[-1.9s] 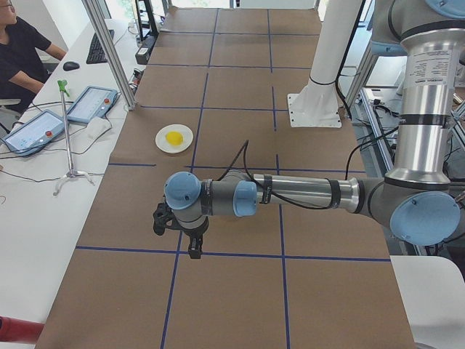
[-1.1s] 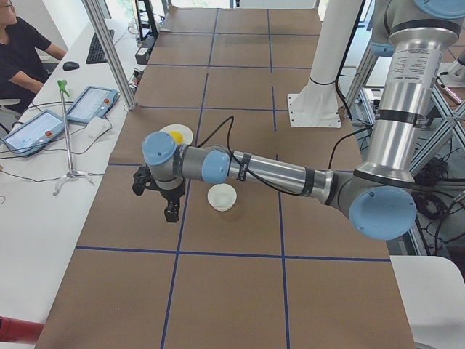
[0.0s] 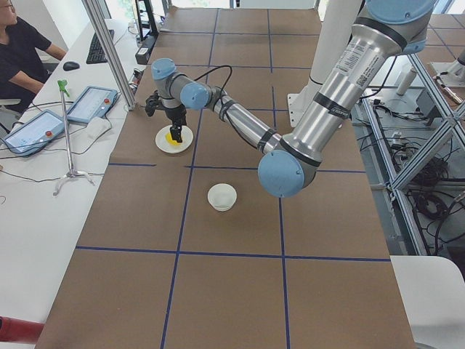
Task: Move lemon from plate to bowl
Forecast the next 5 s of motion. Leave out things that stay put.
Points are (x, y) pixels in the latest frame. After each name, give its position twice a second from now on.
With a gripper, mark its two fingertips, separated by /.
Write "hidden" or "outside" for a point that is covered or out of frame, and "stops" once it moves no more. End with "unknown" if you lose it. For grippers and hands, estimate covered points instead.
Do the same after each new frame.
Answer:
yellow lemon: (174, 138) (174, 138) (174, 138) (174, 138) (174, 138) (174, 138) (171, 135) (167, 131) (176, 137) (190, 146) (200, 158)
robot's left gripper: (179, 143)/(183, 127) (187, 140)/(190, 125) (176, 140)/(179, 126) (170, 142)/(173, 128) (169, 144)/(172, 130) (173, 145)/(176, 132) (174, 148)/(177, 135) (172, 143)/(174, 133) (172, 137)/(174, 126) (189, 147)/(190, 136) (206, 173)/(207, 161)

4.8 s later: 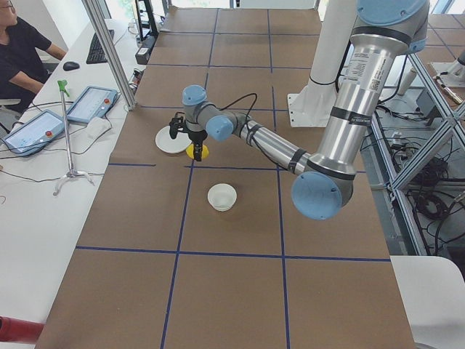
yellow lemon: (197, 151) (203, 165) (210, 180) (215, 190) (218, 192) (222, 193) stops
robot's left gripper: (198, 160)/(200, 149) (211, 186)/(212, 173) (215, 196)/(216, 183) (216, 200)/(217, 188) (218, 201)/(219, 188) (218, 200)/(220, 182) (210, 182)/(215, 166) (175, 174)/(185, 158) (175, 210)/(184, 188) (200, 246)/(207, 221) (207, 261)/(212, 234)

